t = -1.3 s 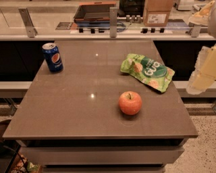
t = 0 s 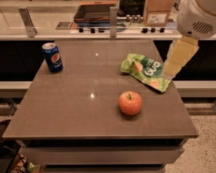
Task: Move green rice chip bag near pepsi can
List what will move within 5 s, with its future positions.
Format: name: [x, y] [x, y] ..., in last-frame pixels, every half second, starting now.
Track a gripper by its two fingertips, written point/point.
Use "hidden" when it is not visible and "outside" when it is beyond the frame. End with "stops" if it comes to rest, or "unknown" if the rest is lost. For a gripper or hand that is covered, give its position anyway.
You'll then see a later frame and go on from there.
robot gripper: [166, 78]/[168, 62] [159, 74]/[162, 59] [154, 72]/[157, 58] [152, 72]/[155, 58] [147, 74]/[151, 59] [144, 76]/[148, 62] [140, 80]/[145, 66] [139, 81]/[145, 69] [139, 80]/[144, 71] stops

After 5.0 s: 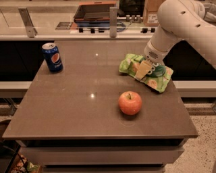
green rice chip bag: [146, 72] [140, 66] [134, 60] [126, 55] [115, 54] [104, 53] [93, 55] [86, 59] [82, 64] stops
robot gripper: [137, 79]/[142, 70] [132, 74]/[137, 65] [126, 68]/[131, 59] [119, 64]/[124, 56] [109, 63]/[114, 55] [99, 63]/[104, 54] [89, 65]/[94, 56] [82, 69]/[86, 60] [77, 74]/[82, 65] stops

